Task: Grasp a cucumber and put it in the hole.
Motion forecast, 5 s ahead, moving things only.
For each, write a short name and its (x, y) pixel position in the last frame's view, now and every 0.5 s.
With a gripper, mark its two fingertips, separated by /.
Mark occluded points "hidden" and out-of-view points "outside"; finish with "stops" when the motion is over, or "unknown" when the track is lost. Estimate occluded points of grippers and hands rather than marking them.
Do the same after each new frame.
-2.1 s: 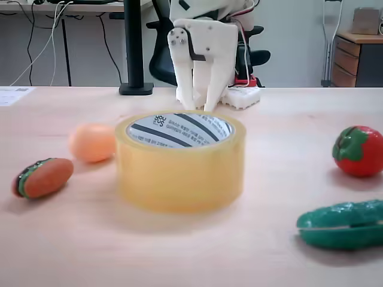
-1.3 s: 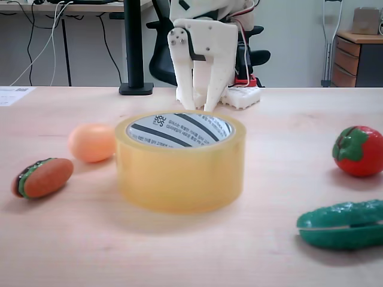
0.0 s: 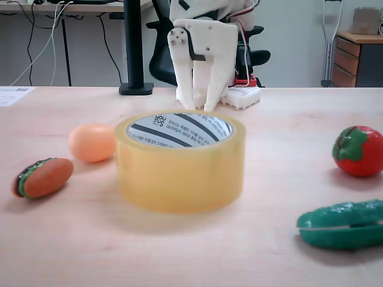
gripper: (196, 121)/(196, 121) (187, 71)/(187, 71) outside outside (284, 32)/(284, 32) (302, 90)/(302, 90) (326, 131)/(326, 131) outside (314, 178)/(314, 178) (259, 164)/(259, 164) (249, 167)/(249, 167)

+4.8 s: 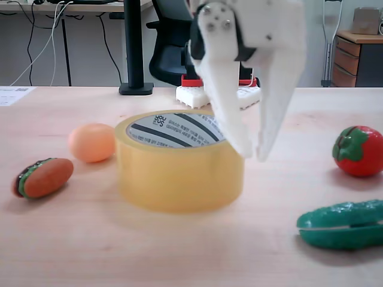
green toy cucumber: (348, 225) (348, 225) (348, 225) (348, 225) (348, 225) (348, 224) (348, 222) (346, 208) (352, 192) (317, 170) (204, 60)
gripper: (258, 165)/(258, 165) (248, 160)/(227, 159) (247, 145)/(108, 127) (285, 132)/(254, 102) (312, 156)/(317, 174) (324, 182)/(355, 251) (337, 203)/(361, 247) (342, 220)/(352, 237) (358, 223)/(360, 229) (308, 213)/(300, 217) (207, 110)/(191, 108)

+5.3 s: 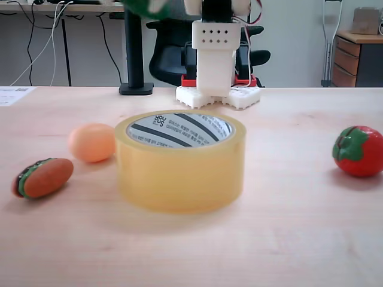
green toy cucumber: (144, 1) hidden hidden (179, 27) (180, 72) (172, 98) (163, 125) (159, 137) stops
gripper: (138, 26)/(120, 22) outside (154, 1)/outside (178, 53)/(163, 50) (187, 79)/(145, 73) (202, 76)/(100, 61) (205, 75)/(121, 63) (181, 63)/(180, 62) (187, 88)/(187, 88) (197, 120)/(197, 120) (201, 127)/(201, 127)

